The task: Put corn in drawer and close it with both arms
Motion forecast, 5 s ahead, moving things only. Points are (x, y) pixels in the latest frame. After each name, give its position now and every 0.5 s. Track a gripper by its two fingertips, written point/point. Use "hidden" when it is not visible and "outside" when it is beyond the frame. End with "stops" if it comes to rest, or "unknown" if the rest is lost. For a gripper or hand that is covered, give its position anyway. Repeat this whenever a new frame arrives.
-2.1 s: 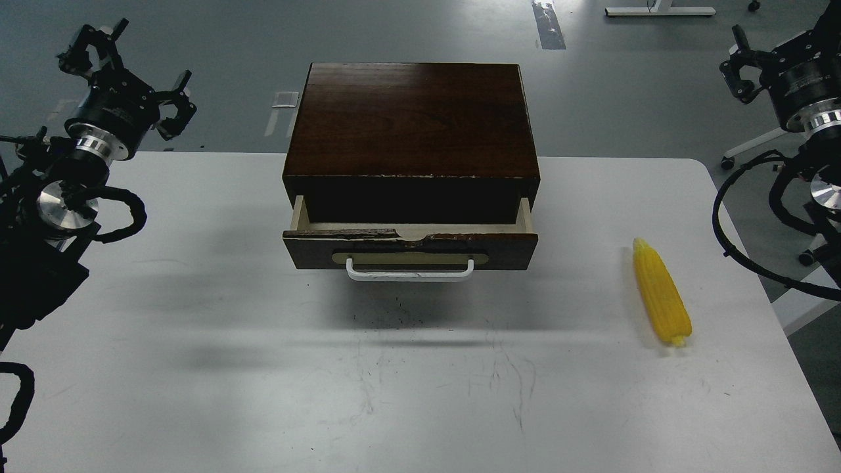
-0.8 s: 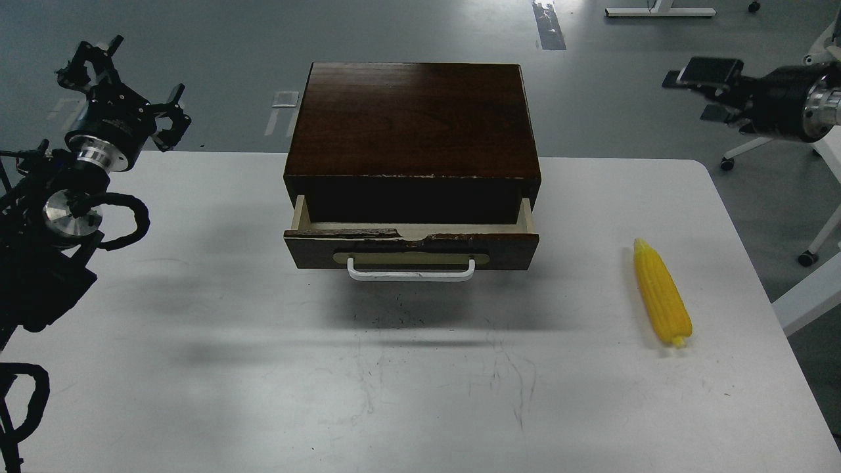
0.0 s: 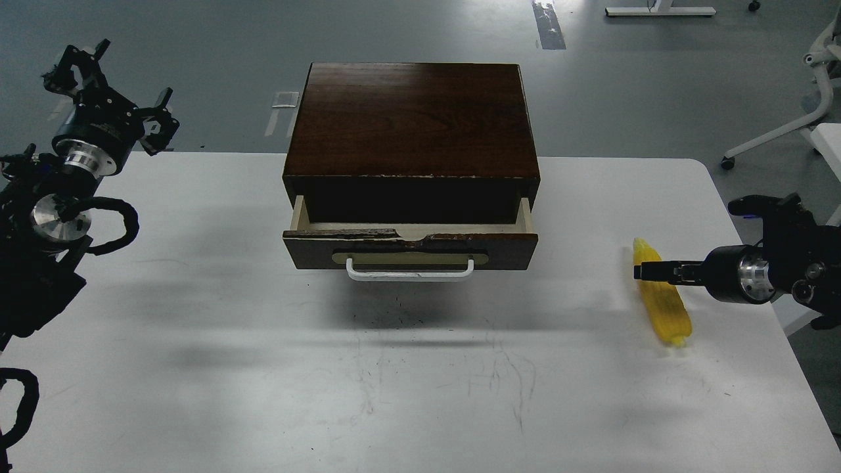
yellow corn cob: (662, 292) (657, 245) (622, 180) (483, 109) (418, 153) (397, 212) (392, 194) hidden hidden hidden hidden
robot's left gripper: (103, 41)/(162, 84) (100, 46)/(160, 88) (94, 45)/(153, 89) (45, 29)/(111, 76) (25, 27)/(93, 75) (7, 19)/(78, 67) (9, 12)/(80, 61) outside/(133, 32) (313, 39)/(304, 71) (415, 221)/(415, 221) (408, 315)/(408, 315)
robot's right gripper: (641, 271)/(679, 276) (657, 285)/(666, 286) (630, 147)/(635, 147) (494, 83)/(496, 80) (415, 180)/(415, 176) (412, 241)/(408, 189) (411, 210)/(410, 153) outside outside outside outside/(816, 61)

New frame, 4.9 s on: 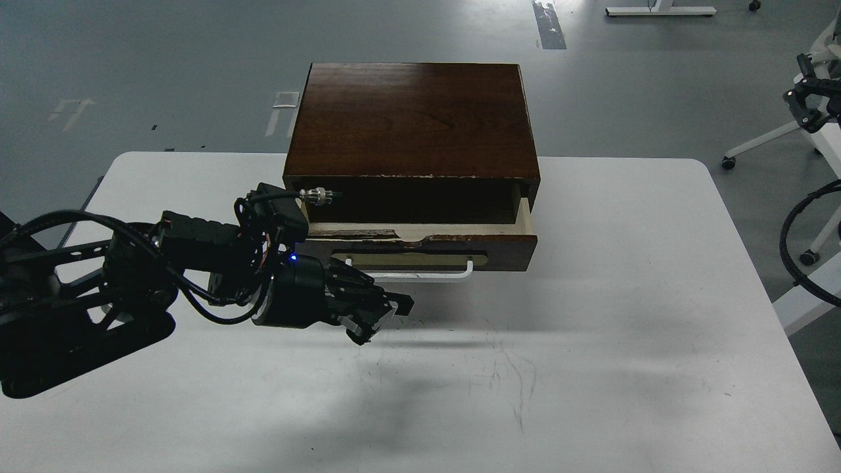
dark wooden drawer with white handle: (410, 234) (409, 231) (408, 229) (407, 219) (408, 209) (410, 198) stops
robot's left gripper: (412, 312)/(412, 312) (391, 303)/(391, 303) (382, 288)/(382, 288) (381, 270)/(381, 270) (377, 256)/(377, 256) (370, 239)/(370, 239) (373, 233)/(373, 233) (398, 234)/(398, 234) (283, 3)/(291, 59) outside/(66, 18) (32, 57)/(98, 99)
robot's right gripper: outside/(814, 56) outside/(818, 68) outside/(814, 74) outside/(811, 76) outside/(809, 80) outside/(810, 83) outside/(810, 84) outside/(809, 90) outside/(805, 83) outside/(807, 56) (828, 53)/(749, 85)

